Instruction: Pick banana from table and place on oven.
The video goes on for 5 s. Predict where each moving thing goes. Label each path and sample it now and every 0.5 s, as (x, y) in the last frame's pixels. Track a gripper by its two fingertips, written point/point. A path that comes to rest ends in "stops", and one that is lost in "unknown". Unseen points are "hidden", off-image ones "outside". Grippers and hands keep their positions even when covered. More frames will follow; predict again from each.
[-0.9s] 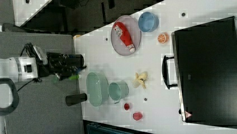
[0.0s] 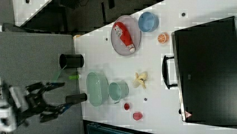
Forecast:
peeled toy banana: (140, 80) (140, 80) (140, 80) (140, 80) (140, 80) (138, 78) (136, 77) (135, 75) (134, 74) (140, 73) (175, 76)
black robot gripper: (65, 84)/(73, 104) (93, 78)/(102, 94) (122, 71)/(130, 84) (132, 72)/(140, 83) (137, 76)/(144, 84) (136, 75)/(142, 80) (135, 73)/(139, 76) (133, 70)/(138, 75) (132, 68)/(137, 74) (136, 67)/(142, 74) (164, 72)/(170, 78)

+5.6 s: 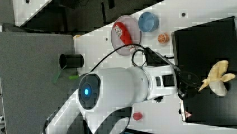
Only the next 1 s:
black robot gripper: (197, 77)/(204, 83) (156, 76)/(170, 87) (132, 74)/(150, 90)

